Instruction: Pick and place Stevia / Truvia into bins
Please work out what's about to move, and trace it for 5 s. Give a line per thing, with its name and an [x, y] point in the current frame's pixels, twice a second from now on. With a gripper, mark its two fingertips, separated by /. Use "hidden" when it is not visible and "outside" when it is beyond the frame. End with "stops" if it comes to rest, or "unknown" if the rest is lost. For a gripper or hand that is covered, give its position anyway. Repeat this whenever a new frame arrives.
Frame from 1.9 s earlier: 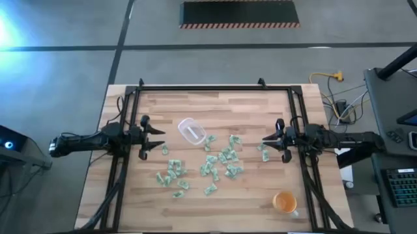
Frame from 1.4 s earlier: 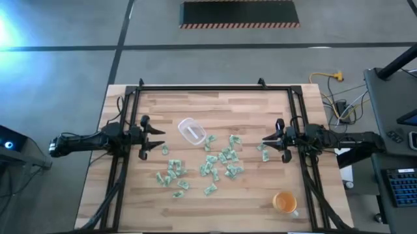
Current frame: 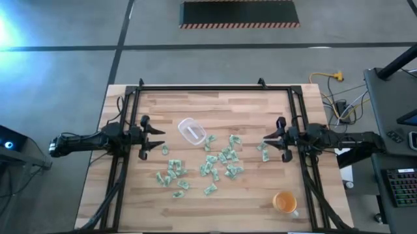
robot's right gripper: [264, 141]/[263, 138] [264, 141]/[264, 138] [265, 140]/[264, 137] [264, 141]/[264, 138] [264, 141]/[264, 138] [262, 138]/[262, 135] [257, 139]/[257, 136] [238, 149]/[238, 146] [238, 144]/[238, 142] [237, 137]/[238, 135] [236, 138]/[236, 135]

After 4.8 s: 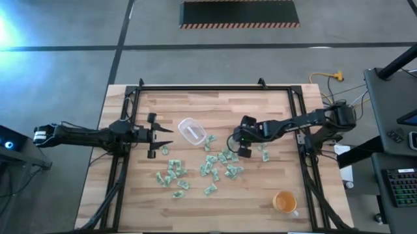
green sweetener packet: [236, 139] [236, 139] [236, 139] [235, 139] [226, 134] [209, 123] [198, 123] [192, 130] [192, 134] stops
robot's right gripper: [238, 138]/[238, 136] [234, 142]/[235, 137] [235, 139]/[236, 134] [237, 138]/[237, 137] [231, 134]/[231, 134] [208, 121]/[208, 121] [200, 127]/[200, 127] [192, 130]/[192, 130] [195, 132]/[195, 128] [206, 138]/[206, 133] [217, 141]/[216, 137]

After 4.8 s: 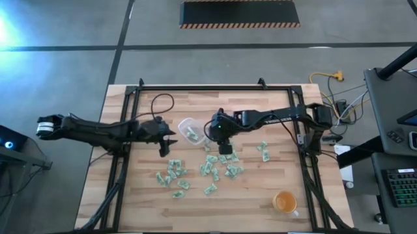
robot's left gripper: [175, 134]/[177, 140] [166, 140]/[169, 145] [168, 142]/[171, 147] [163, 146]/[166, 151] [162, 147]/[165, 152] [162, 146]/[165, 151] stops

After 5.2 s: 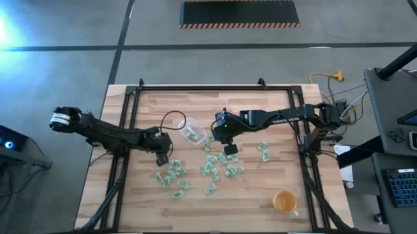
green sweetener packet: [167, 149] [171, 146] [187, 137] [190, 135] [192, 132] stops
green sweetener packet: [227, 153] [227, 153] [227, 153] [227, 153] [227, 153] [227, 153] [227, 153] [227, 153] [225, 151] [214, 144] [198, 132]
robot's left gripper: [166, 147]/[167, 151] [172, 144]/[172, 145] [187, 135]/[187, 136] [190, 127]/[190, 129] [185, 124]/[187, 132] [179, 129]/[180, 137] [178, 130]/[180, 137] [178, 130]/[180, 138] [178, 130]/[179, 138] [178, 130]/[179, 138] [178, 135]/[179, 143]
robot's right gripper: [215, 140]/[215, 137] [215, 140]/[215, 137] [215, 140]/[215, 137] [215, 140]/[215, 137] [223, 144]/[222, 142] [223, 147]/[223, 145] [224, 150]/[224, 148] [225, 152]/[225, 149] [225, 150]/[225, 150] [213, 140]/[213, 140] [199, 131]/[199, 131]

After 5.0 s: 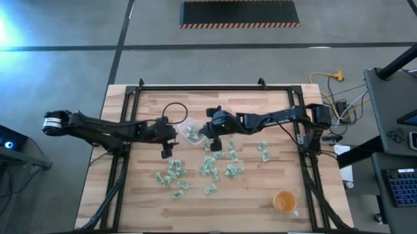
robot's left gripper: [178, 135]/[179, 143] [177, 145]/[178, 152] [177, 150]/[178, 157] [178, 157]/[177, 165] [176, 158]/[175, 165] [178, 159]/[177, 166] [180, 158]/[179, 165] [181, 158]/[180, 166] [180, 162]/[180, 163] [185, 164]/[185, 164] [188, 162]/[185, 170]
robot's right gripper: [199, 131]/[199, 131] [198, 129]/[198, 129] [199, 129]/[198, 124] [209, 137]/[208, 132] [212, 138]/[211, 134] stops

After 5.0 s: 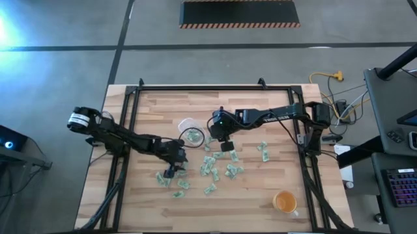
green sweetener packet: [182, 166] [181, 166] [192, 151] [195, 131] stops
green sweetener packet: [231, 144] [231, 144] [231, 144] [231, 144] [231, 144] hidden hidden hidden hidden hidden [202, 134]
robot's left gripper: [188, 162]/[185, 170] [186, 164]/[185, 167] [192, 150]/[192, 150] [193, 128]/[193, 128] [192, 123]/[193, 129] [187, 122]/[189, 130] [186, 122]/[188, 130] [186, 122]/[188, 130] [186, 122]/[188, 130] [186, 122]/[187, 131] [181, 125]/[183, 134]
robot's right gripper: [213, 138]/[212, 135] [213, 138]/[213, 135] [214, 138]/[213, 135] [213, 138]/[213, 135] [217, 141]/[217, 138] [229, 145]/[229, 142] [233, 145]/[233, 143] [232, 146]/[233, 144] [230, 144]/[230, 144] [217, 138]/[217, 138] [203, 133]/[203, 133]

